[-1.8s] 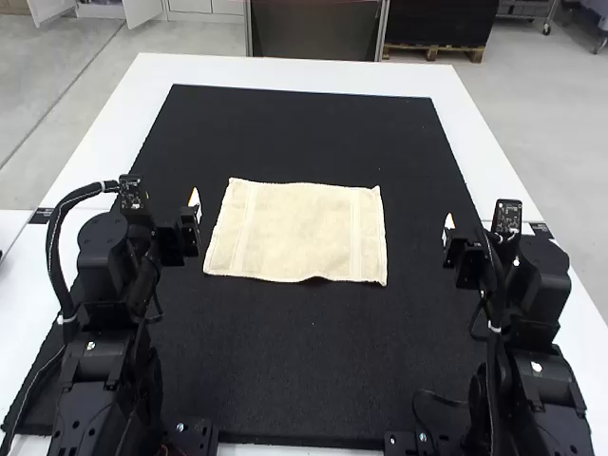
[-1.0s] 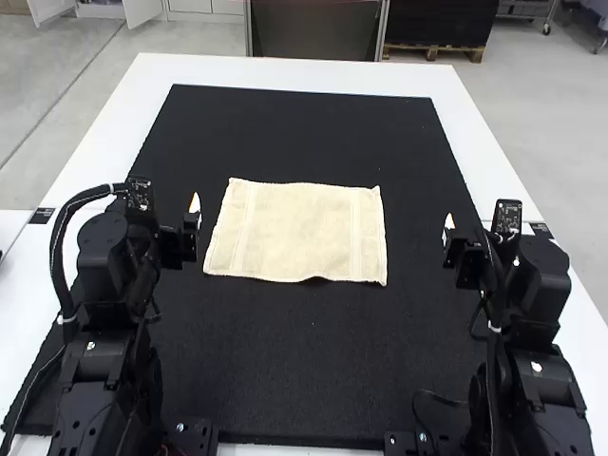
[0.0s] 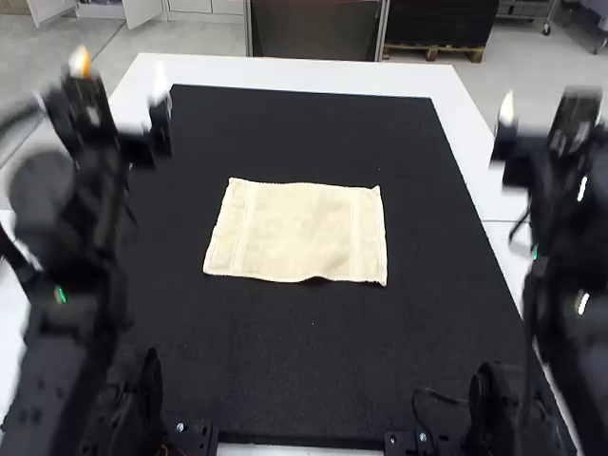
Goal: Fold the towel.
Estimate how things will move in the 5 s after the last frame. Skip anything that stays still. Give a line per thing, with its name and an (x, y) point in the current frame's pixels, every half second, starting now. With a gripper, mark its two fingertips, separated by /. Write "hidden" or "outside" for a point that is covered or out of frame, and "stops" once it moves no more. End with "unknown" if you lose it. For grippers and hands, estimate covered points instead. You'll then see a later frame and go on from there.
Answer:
robot's left gripper: (90, 55)/(158, 61) (131, 55)/(180, 55) (147, 153)/(190, 158) (180, 172)/(216, 178) (196, 195)/(227, 199) (199, 191)/(229, 194) (207, 185)/(236, 189) (211, 196)/(237, 199) (225, 198)/(225, 198) (227, 197)/(227, 197) (221, 183)/(221, 183)
robot's right gripper: (514, 93)/(585, 90) (500, 60)/(548, 74) (456, 147)/(496, 153) (400, 155)/(435, 152) (381, 175)/(412, 172) (367, 189)/(396, 185) (364, 197)/(393, 193) (364, 205)/(391, 201) (376, 201)/(376, 201) (374, 200)/(374, 200) (382, 184)/(382, 184)

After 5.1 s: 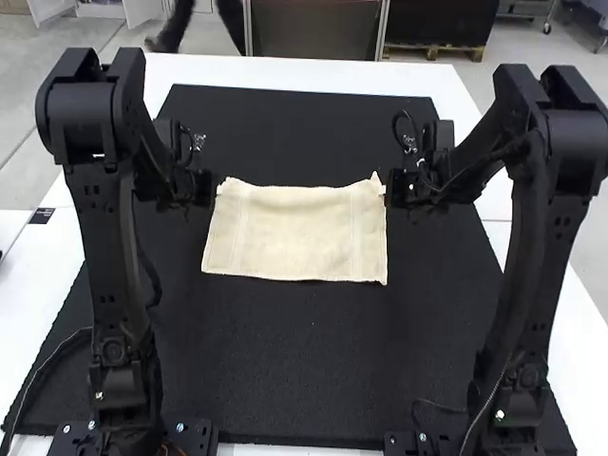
beige towel: (297, 232) (298, 232) (298, 234) (297, 242) (296, 254) (295, 258) stops
robot's left gripper: (221, 187)/(221, 187) (220, 185)/(220, 185) (210, 193)/(210, 193) (208, 194)/(208, 194) (206, 222)/(206, 222) (201, 242)/(201, 242) (176, 240)/(207, 252) (141, 233)/(179, 237) (144, 232)/(181, 233) (138, 208)/(175, 204) (138, 209)/(175, 204)
robot's right gripper: (382, 184)/(383, 184) (383, 183)/(383, 183) (394, 188)/(394, 188) (396, 201)/(396, 201) (394, 226)/(394, 226) (392, 250)/(392, 250) (379, 254)/(403, 254) (376, 252)/(401, 253) (364, 252)/(388, 252) (372, 253)/(386, 253) (380, 252)/(380, 252)

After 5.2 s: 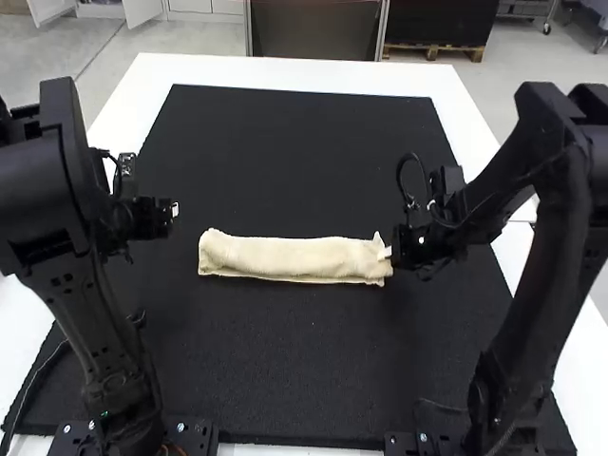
beige towel: (294, 258) (293, 254) (283, 253) (271, 253) (262, 252) (253, 250) (246, 252) (248, 256) stops
robot's right gripper: (380, 251)/(381, 251) (381, 220)/(381, 220) (337, 206)/(337, 206) (289, 204)/(289, 204) (253, 209)/(253, 209) (235, 210)/(235, 210) (216, 217)/(221, 214) (221, 182)/(221, 182) (232, 213)/(232, 213) (234, 251)/(234, 251) (235, 226)/(235, 226)

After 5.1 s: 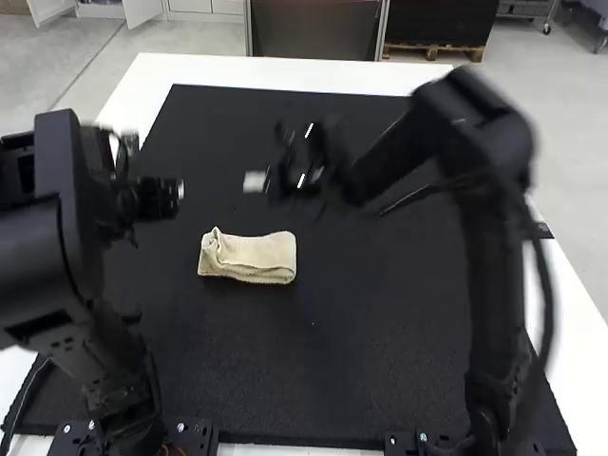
robot's left gripper: (143, 194)/(181, 187) (169, 73)/(209, 64) outside (118, 12)/(172, 10) (110, 57)/(171, 63) (113, 88)/(174, 105) (110, 184)/(164, 185) (112, 192)/(165, 189) stops
robot's right gripper: (245, 181)/(245, 181) outside outside outside (514, 41)/(544, 21) (474, 108)/(537, 93) (473, 193)/(526, 197) (459, 215)/(508, 217) stops

